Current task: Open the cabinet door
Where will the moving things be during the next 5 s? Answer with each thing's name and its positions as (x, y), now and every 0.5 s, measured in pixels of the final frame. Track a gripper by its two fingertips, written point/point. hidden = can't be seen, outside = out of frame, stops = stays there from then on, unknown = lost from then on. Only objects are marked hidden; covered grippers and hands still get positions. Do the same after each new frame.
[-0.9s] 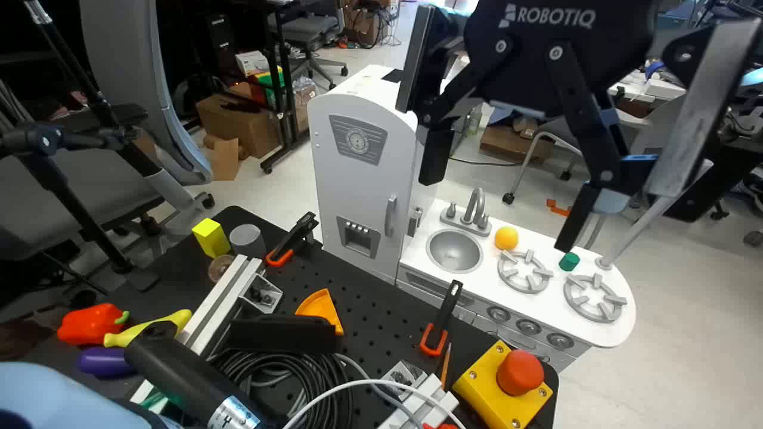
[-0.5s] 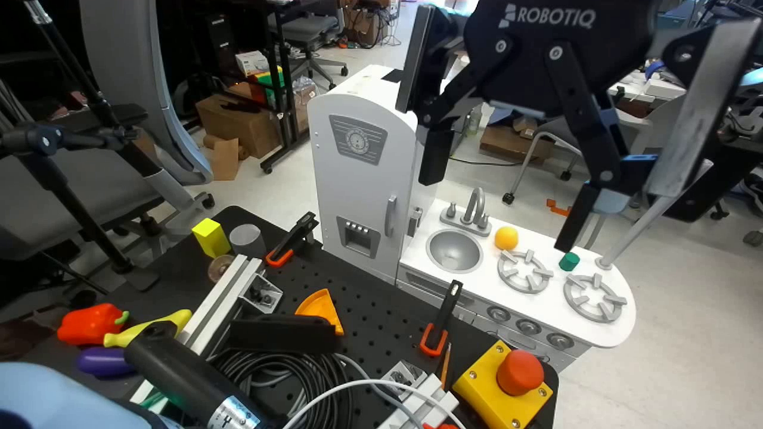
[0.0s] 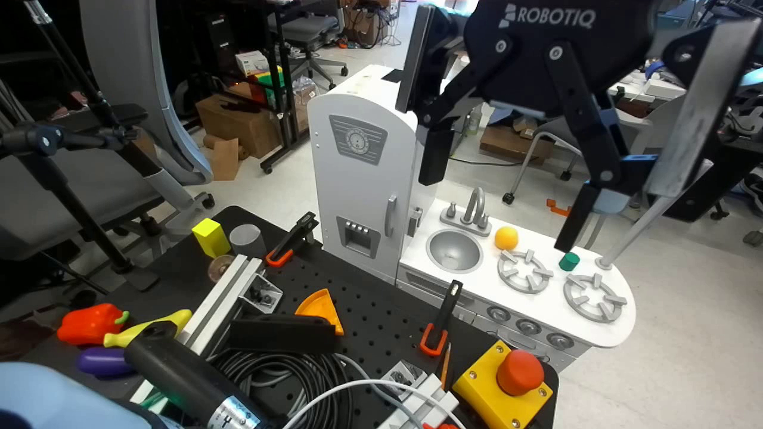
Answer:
light gray toy cabinet door: (361, 185) (361, 185) (361, 185) (361, 185) (361, 185) (361, 185) (357, 185) (352, 186) (339, 183) (322, 179) (311, 175)
gripper: (554, 224)/(437, 175) (553, 222)/(438, 174) (511, 174)/(427, 154) (476, 110)/(416, 109) (468, 89)/(419, 95) (447, 91)/(403, 99) (439, 108)/(396, 117) (432, 115)/(389, 126) (415, 123)/(373, 138) (400, 132)/(359, 153) (395, 131)/(358, 157)

